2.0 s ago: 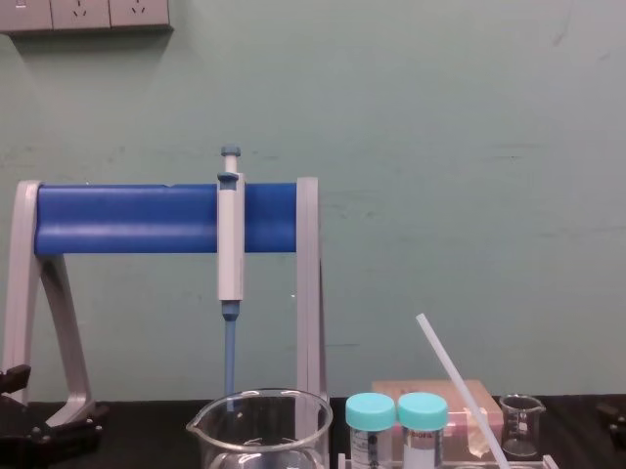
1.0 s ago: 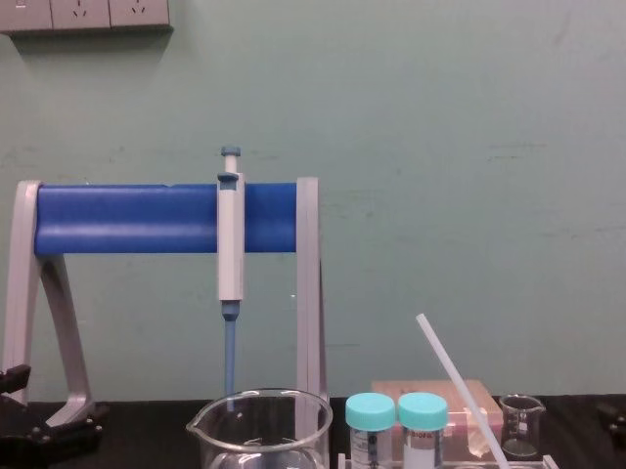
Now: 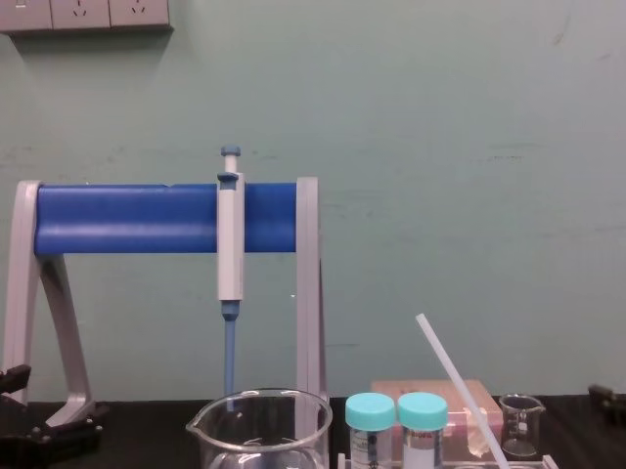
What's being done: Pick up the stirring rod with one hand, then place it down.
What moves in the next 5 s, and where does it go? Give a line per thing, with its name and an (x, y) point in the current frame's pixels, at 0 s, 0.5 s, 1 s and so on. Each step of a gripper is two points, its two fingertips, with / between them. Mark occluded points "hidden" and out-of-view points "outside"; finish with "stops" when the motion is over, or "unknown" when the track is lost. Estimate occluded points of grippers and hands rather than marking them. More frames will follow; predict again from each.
white plastic stirring rod: (488, 435) (488, 435) (488, 435) (488, 435) (488, 435) (488, 435) (488, 435) (492, 434) (494, 434) (491, 415) (496, 362)
right black gripper: (592, 396)/(624, 368) (529, 342)/(591, 316) (459, 344)/(514, 314) (427, 358)/(480, 328) (412, 371)/(466, 340) (411, 377)/(463, 345) (419, 370)/(454, 348) (431, 363)/(446, 352) (437, 361)/(443, 355) (441, 338)/(447, 333) (455, 282)/(463, 278)

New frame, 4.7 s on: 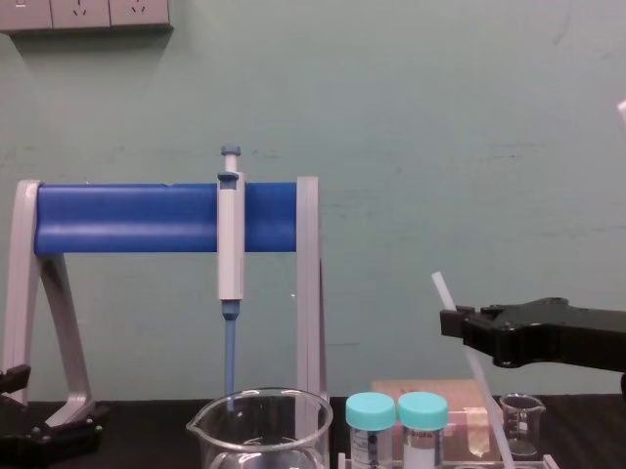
white plastic stirring rod: (489, 403) (500, 334) (512, 266) (523, 197) (543, 191) (541, 196) (535, 201) (533, 202) (531, 202) (529, 205) (529, 211)
right black gripper: (443, 323)/(450, 319) (464, 254)/(471, 250) (484, 185)/(492, 182) (505, 115)/(514, 113) (525, 108)/(534, 107) (522, 114)/(531, 112) (515, 118)/(524, 116) (512, 119)/(521, 117) (510, 119)/(519, 117) (508, 122)/(516, 120) (507, 128)/(516, 126)

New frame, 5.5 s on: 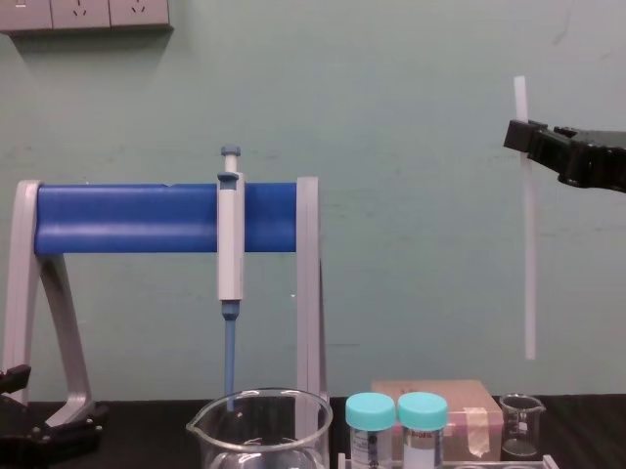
white plastic stirring rod: (529, 218) (519, 286) (515, 345) (508, 366) (507, 390) (509, 409) (510, 426) (516, 428) (516, 428) (502, 433) (496, 435)
right black gripper: (509, 135)/(517, 133) (494, 202)/(503, 200) (489, 259)/(499, 256) (481, 281)/(490, 277) (478, 304)/(487, 300) (477, 323)/(487, 319) (477, 341)/(487, 337) (476, 346)/(486, 342) (476, 346)/(486, 342) (460, 349)/(495, 335) (477, 351)/(523, 334)

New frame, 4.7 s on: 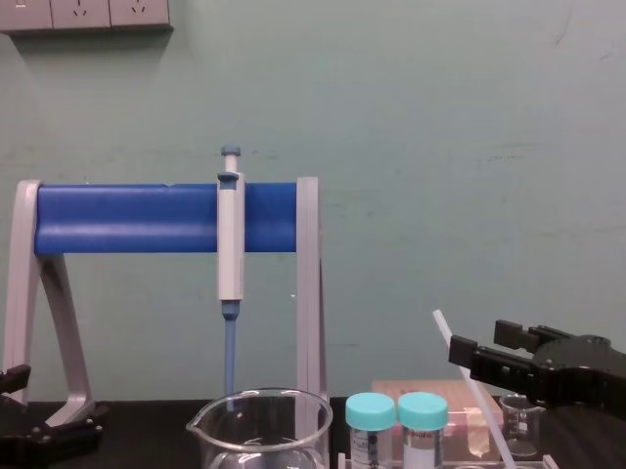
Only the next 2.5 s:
right black gripper: (453, 350)/(498, 332) (493, 352)/(541, 335) (533, 355)/(583, 337) (573, 358)/(624, 340) stops

